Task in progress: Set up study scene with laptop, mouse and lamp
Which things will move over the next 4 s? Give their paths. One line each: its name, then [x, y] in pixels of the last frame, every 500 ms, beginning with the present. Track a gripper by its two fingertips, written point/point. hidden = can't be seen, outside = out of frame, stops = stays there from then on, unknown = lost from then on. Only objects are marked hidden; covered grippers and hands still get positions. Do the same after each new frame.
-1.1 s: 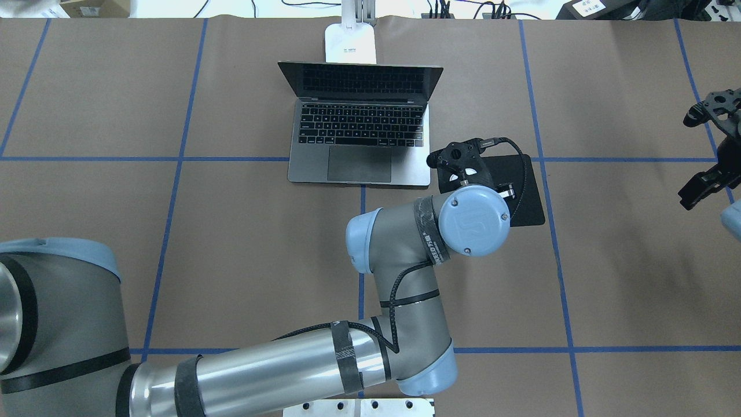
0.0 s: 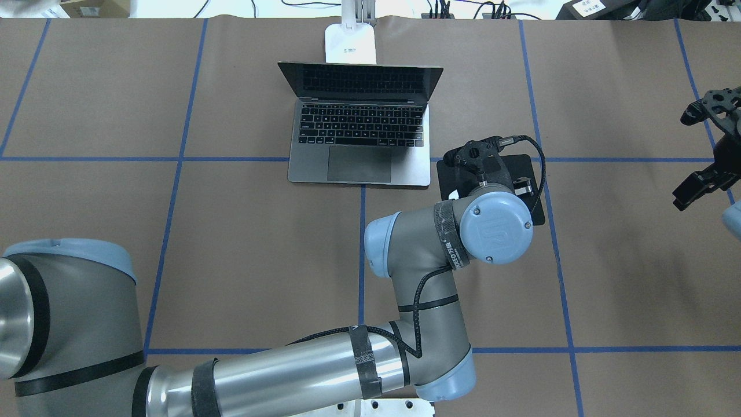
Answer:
robot's left gripper: [468, 196]/[506, 185] [418, 207]/[455, 198] [319, 200]/[357, 195] [221, 158]/[261, 158] [112, 132]/[154, 136] [10, 118]/[59, 126] outside outside outside
robot's right gripper: [683, 206]/[723, 188] [683, 204]/[723, 186] [696, 195]/[739, 179] [709, 188]/outside [710, 188]/outside [710, 192]/outside [739, 183]/outside outside outside

